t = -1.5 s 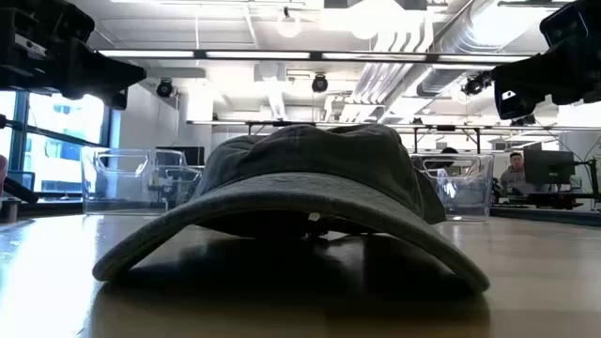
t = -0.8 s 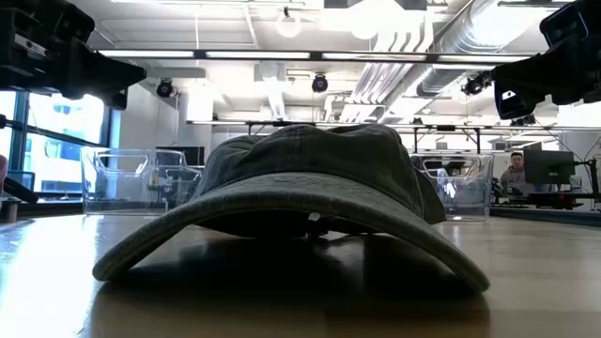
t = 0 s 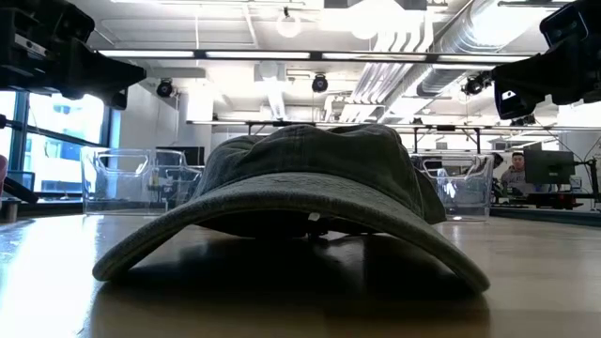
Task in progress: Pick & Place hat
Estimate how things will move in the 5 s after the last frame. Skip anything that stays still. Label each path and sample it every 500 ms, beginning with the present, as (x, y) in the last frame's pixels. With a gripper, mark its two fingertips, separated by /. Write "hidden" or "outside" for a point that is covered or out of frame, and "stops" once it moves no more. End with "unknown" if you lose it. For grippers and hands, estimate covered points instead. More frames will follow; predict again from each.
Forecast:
pink baseball cap: (2, 175) (2, 175) (2, 175) (2, 175) (2, 175) (2, 175) (5, 188) (18, 165) (63, 103) (158, 112) (167, 127)
olive green baseball cap: (302, 195) (302, 195) (302, 195) (302, 195) (302, 195) (302, 195) (302, 195) (302, 195) (305, 196) (318, 197) (326, 196)
robot's left gripper: (143, 80)/(143, 80) (144, 78)/(144, 78) (166, 54)/(166, 54) (219, 57)/(219, 57) (21, 60)/(19, 60) outside outside outside outside (81, 42)/(81, 42) (158, 44)/(158, 44)

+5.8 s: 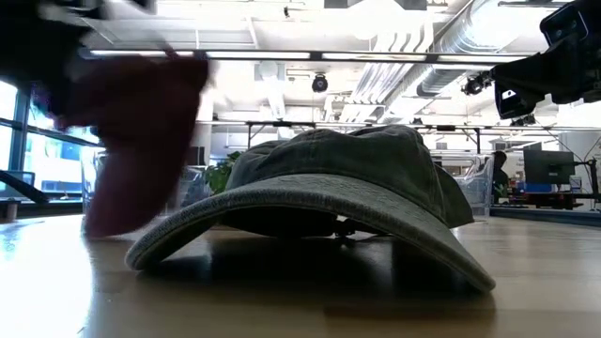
pink baseball cap: (136, 133) (36, 141) (75, 178) (70, 175) (65, 172) (61, 169) (81, 196) (94, 214) (85, 205) (71, 189) (66, 183)
robot's left gripper: (32, 111)/(32, 111) outside (32, 141)/(31, 141) outside outside outside (104, 193)/(104, 193) (116, 163)/(116, 163) outside outside outside

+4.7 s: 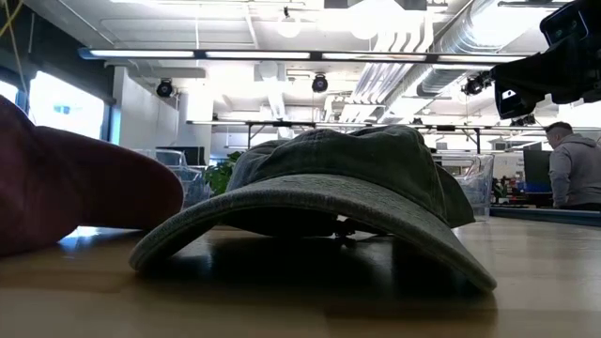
pink baseball cap: (66, 183) (69, 183) (79, 175) (111, 135) (174, 63) (180, 73) (173, 116) (166, 156) (177, 164) (176, 170) (175, 175)
robot's left gripper: outside outside outside outside outside (184, 22)/(184, 22) (177, 64)/(177, 64) (182, 108)/(182, 108) (184, 114)/(177, 120) (187, 52)/(193, 60) (250, 21)/(252, 20)

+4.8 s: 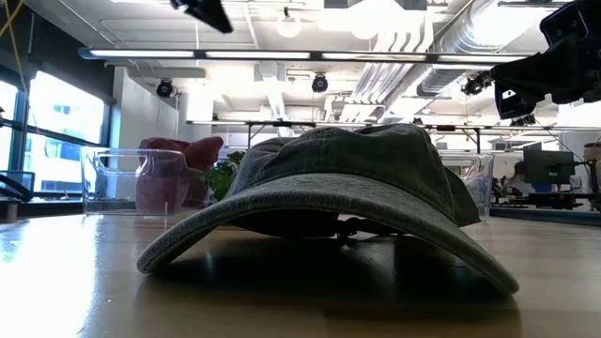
olive green baseball cap: (338, 195) (338, 195) (338, 195) (338, 195) (335, 197) (326, 201) (332, 164) (350, 125) (353, 176) (355, 207) (344, 210)
robot's left gripper: (229, 31)/(234, 31) (261, 6)/(262, 2) (274, 69)/(275, 66) (278, 74)/(279, 72) (254, 89)/(255, 89) (244, 103)/(245, 104) (223, 36)/(224, 37) (201, 2)/(201, 2) (218, 22)/(214, 19) (303, 80)/(301, 78) (284, 217)/(283, 217)
robot's right gripper: (494, 73)/(492, 74) (493, 72)/(492, 73) (494, 9)/(493, 11) (417, 45)/(414, 54) (361, 55)/(355, 73) (342, 145)/(343, 160) (328, 120)/(328, 122) (358, 66)/(358, 66) (367, 140)/(349, 148) (380, 124)/(371, 133) (440, 213)/(439, 212)

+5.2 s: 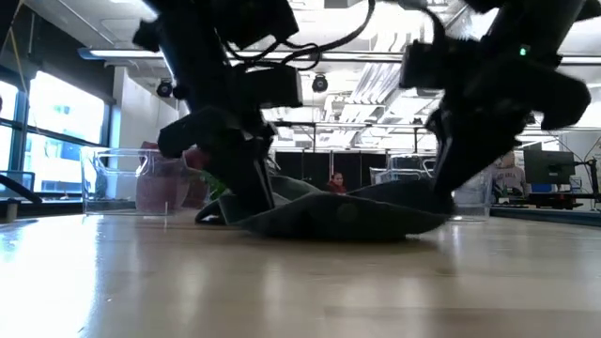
olive green baseball cap: (336, 212) (338, 207) (333, 161) (329, 115) (404, 83) (424, 156) (409, 158) (410, 161) (411, 164) stops
robot's left gripper: (268, 208)/(266, 210) (257, 174)/(255, 176) (210, 144)/(209, 146) (166, 123)/(165, 124) (209, 126)/(209, 128) (219, 132)/(219, 135) (221, 133)/(222, 135) (228, 132)/(229, 134) (233, 131)/(234, 133) (252, 125)/(252, 126) (261, 135)/(261, 136)
robot's right gripper: (433, 197)/(431, 196) (364, 161)/(349, 159) (331, 224)/(328, 214) (364, 25)/(363, 26) (403, 31)/(403, 31) (411, 110)/(411, 110) (404, 118)/(404, 117) (416, 127)/(415, 117) (403, 88)/(408, 85) (477, 57)/(470, 66) outside

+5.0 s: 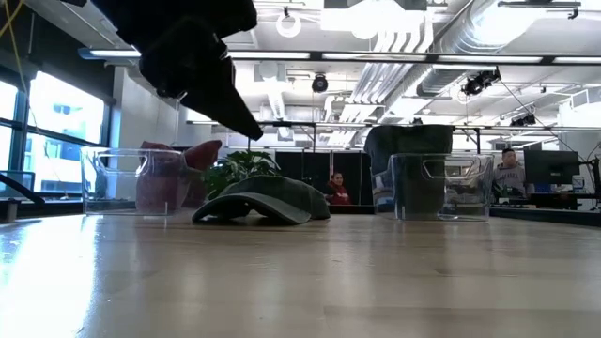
pink baseball cap: hidden hidden hidden (560, 133) (452, 179) (403, 202) (393, 201) (384, 197) (375, 193) (377, 199) (387, 212)
robot's left gripper: (261, 135)/(261, 136) (267, 131)/(267, 131) (267, 131)/(267, 131) (266, 120)/(266, 121) (231, 82)/(231, 82) (293, 20)/(291, 14) (388, 64)/(388, 63) (302, 230)/(302, 230) (372, 169)/(372, 169) (370, 143)/(370, 143) (306, 263)/(306, 263)
robot's right gripper: outside outside outside (592, 94)/(583, 100) (435, 101)/(430, 103) (485, 247)/(458, 241) (490, 102)/(459, 117) (556, 246)/(552, 245) (411, 148)/(411, 149) (417, 93)/(417, 93) (383, 230)/(383, 230)

